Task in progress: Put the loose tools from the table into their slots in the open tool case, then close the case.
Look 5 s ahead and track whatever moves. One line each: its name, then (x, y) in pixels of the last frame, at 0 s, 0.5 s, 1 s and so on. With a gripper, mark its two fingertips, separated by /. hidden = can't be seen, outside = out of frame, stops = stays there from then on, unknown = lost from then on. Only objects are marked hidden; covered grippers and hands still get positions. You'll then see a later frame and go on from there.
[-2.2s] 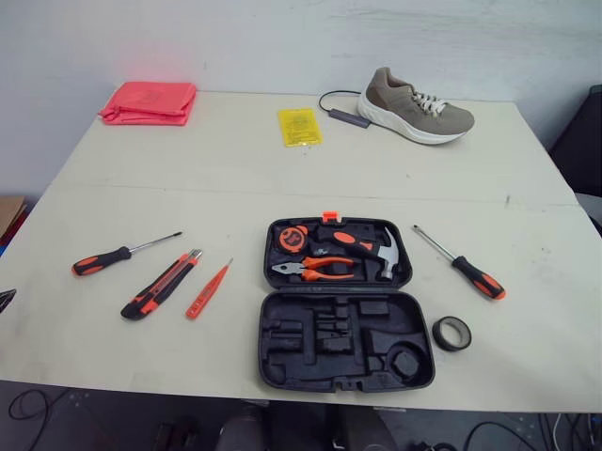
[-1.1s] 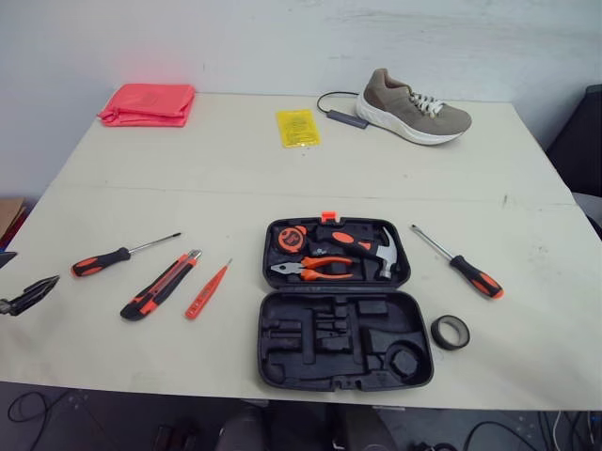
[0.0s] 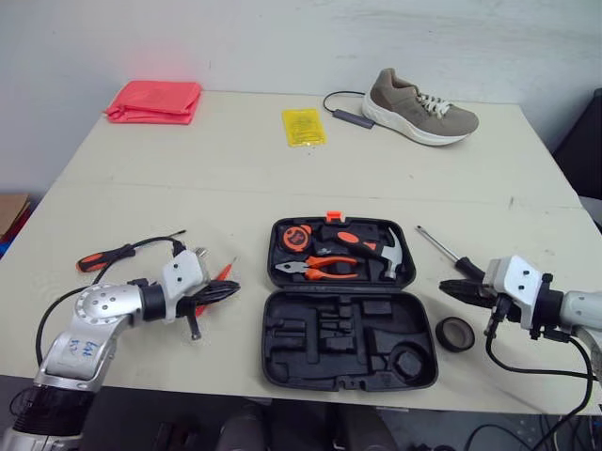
black tool case: (341, 304) (341, 304) (340, 300) (334, 295) (328, 289) stops
left gripper: (239, 284)/(241, 288) (259, 286)/(261, 289) (278, 286)/(279, 290) (274, 279)/(276, 283) (270, 272)/(272, 275) (214, 270)/(215, 273) (38, 247)/(80, 273) (0, 263)/(30, 287) (49, 245)/(80, 272) (99, 240)/(125, 267) (108, 251)/(127, 270)
right gripper: (439, 284)/(439, 288) (421, 291)/(420, 295) (393, 285)/(392, 289) (389, 283)/(389, 288) (386, 281)/(385, 286) (439, 273)/(438, 277) (594, 292)/(549, 328) (587, 277)/(546, 312) (509, 249)/(473, 292) (441, 245)/(412, 297) (434, 252)/(406, 303)

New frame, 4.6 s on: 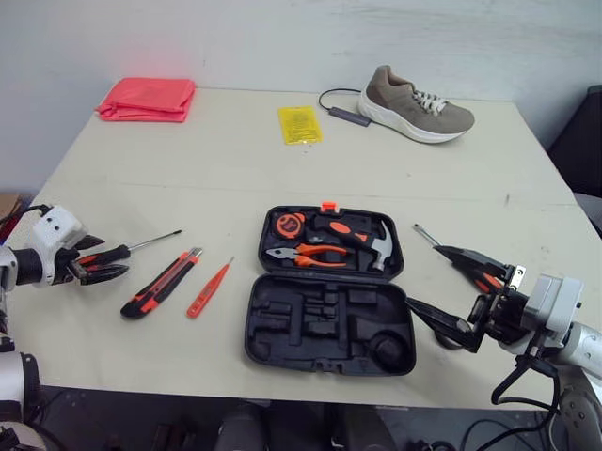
black and orange Phillips screwdriver: (120, 255) (119, 255) (116, 259) (164, 237) (276, 271) (315, 291) (324, 288) stops
left gripper: (105, 241)/(130, 268) (108, 254)/(126, 271) (113, 260)/(123, 269) (160, 235)/(166, 251) (262, 267)/(264, 286) (302, 287)/(297, 301) (312, 285)/(307, 297) (311, 284)/(306, 296) (310, 283)/(305, 296) (314, 282)/(311, 294) (322, 281)/(320, 291)
right gripper: (433, 247)/(404, 300) (435, 253)/(406, 304) (435, 255)/(407, 306) (438, 264)/(414, 316) (432, 270)/(413, 323) (437, 281)/(416, 335) (438, 284)/(415, 336) (437, 282)/(412, 333) stops

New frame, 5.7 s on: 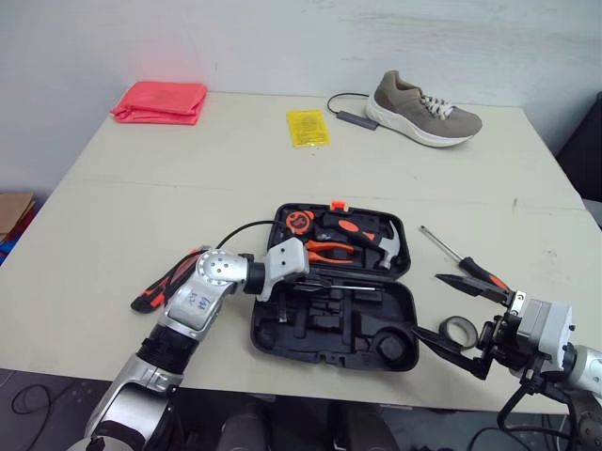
black and orange flathead screwdriver: (463, 266) (463, 266) (463, 266) (463, 266) (463, 266) (463, 266) (463, 266) (463, 266) (464, 265) (458, 254) (419, 258)
left gripper: (332, 281)/(332, 286) (334, 286)/(334, 290) (319, 258)/(321, 269) (156, 233)/(181, 259) (71, 242)/(108, 267) (172, 216)/(193, 254) (275, 234)/(274, 285) (303, 249)/(293, 305) (304, 249)/(295, 307) (304, 250)/(295, 309) (294, 255)/(284, 315)
right gripper: (435, 275)/(411, 328) (435, 276)/(410, 328) (469, 271)/(438, 320) (577, 308)/(549, 348) outside (591, 256)/(546, 288) (530, 266)/(496, 294) (508, 271)/(482, 295) (496, 272)/(477, 291) (485, 264)/(474, 280) (448, 261)/(442, 282)

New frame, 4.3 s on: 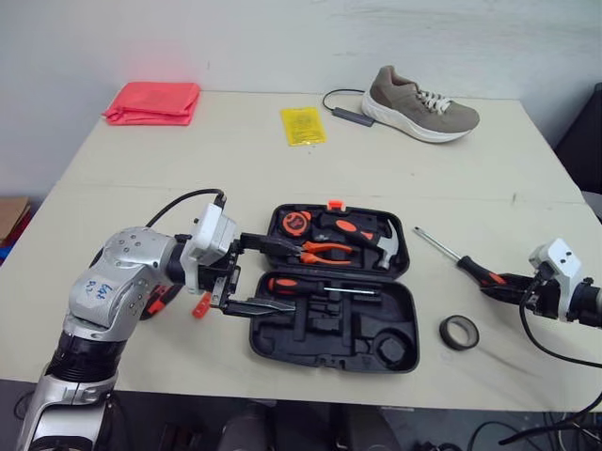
black and orange flathead screwdriver: (467, 264) (445, 239) (380, 287) (356, 306) (359, 304) (366, 301) (364, 302) (361, 303) stops
left gripper: (305, 250)/(296, 308) (304, 249)/(293, 311) (279, 264)/(270, 322) (268, 270)/(262, 326) (267, 272)/(262, 327) (267, 272)/(262, 328) (267, 271)/(262, 326) (267, 270)/(262, 326) (266, 270)/(262, 325) (268, 266)/(263, 320) (268, 266)/(263, 320)
right gripper: (493, 276)/(480, 289) (473, 246)/(465, 266) (411, 284)/(407, 306) (386, 299)/(385, 322) (389, 298)/(387, 321) (395, 294)/(392, 318) (393, 296)/(391, 319) (395, 280)/(393, 308) (398, 259)/(395, 294) (356, 285)/(356, 293) (349, 295)/(349, 303)

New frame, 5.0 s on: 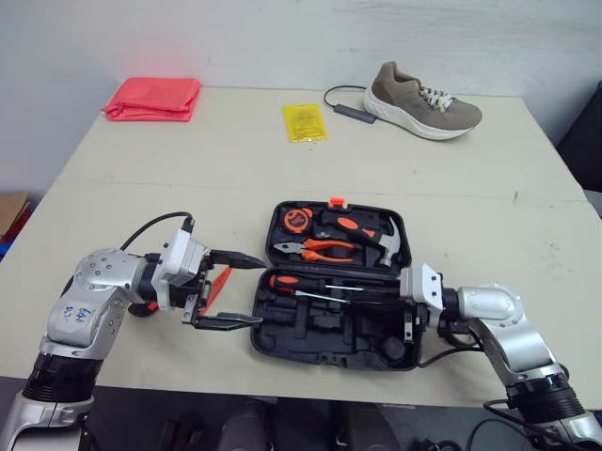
orange voltage tester pen: (208, 291) (208, 291) (208, 291) (208, 291) (208, 291) (208, 291) (208, 291) (211, 291) (213, 291) (227, 289) (249, 287)
left gripper: (268, 266)/(263, 320) (267, 267)/(263, 321) (252, 260)/(250, 313) (147, 249)/(166, 289) (68, 253)/(102, 281) (83, 266)/(119, 291) (160, 281)/(194, 303) (180, 286)/(206, 302) (199, 290)/(217, 301) (219, 289)/(230, 299) (239, 284)/(245, 297)
right gripper: (349, 295)/(349, 303) (344, 296)/(344, 304) (373, 283)/(368, 295) (507, 280)/(480, 309) (581, 282)/(542, 320) (542, 271)/(506, 314) (447, 247)/(420, 303) (431, 254)/(408, 313) (415, 261)/(395, 323) (413, 267)/(395, 329) (419, 273)/(402, 333)

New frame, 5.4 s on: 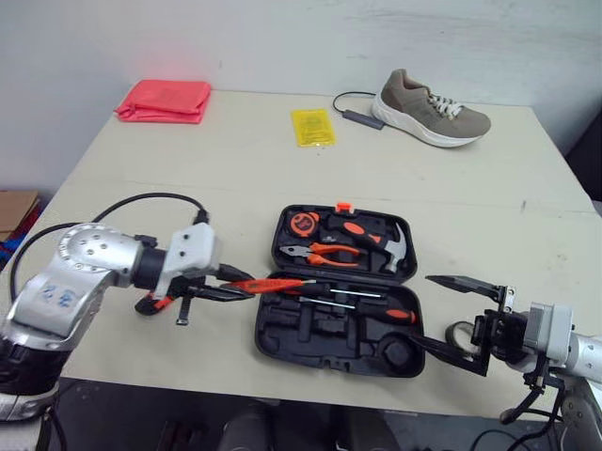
orange voltage tester pen: (266, 285) (283, 294) (301, 304) (308, 308) (309, 309) (310, 311) (307, 311) (303, 311) (298, 312) (298, 316) (297, 320)
left gripper: (255, 280)/(256, 295) (272, 289)/(271, 302) (289, 297)/(286, 309) (296, 301)/(293, 313) (296, 303)/(293, 314) (297, 304)/(293, 315) (297, 303)/(292, 317) (295, 302)/(289, 318) (289, 302)/(283, 319) (290, 305)/(284, 325) (290, 308)/(285, 332)
right gripper: (424, 277)/(407, 336) (425, 282)/(407, 340) (426, 287)/(407, 344) (424, 288)/(404, 345) (422, 287)/(401, 344) (419, 285)/(398, 342) (418, 285)/(396, 342) (417, 285)/(396, 341) (415, 286)/(394, 342) stops

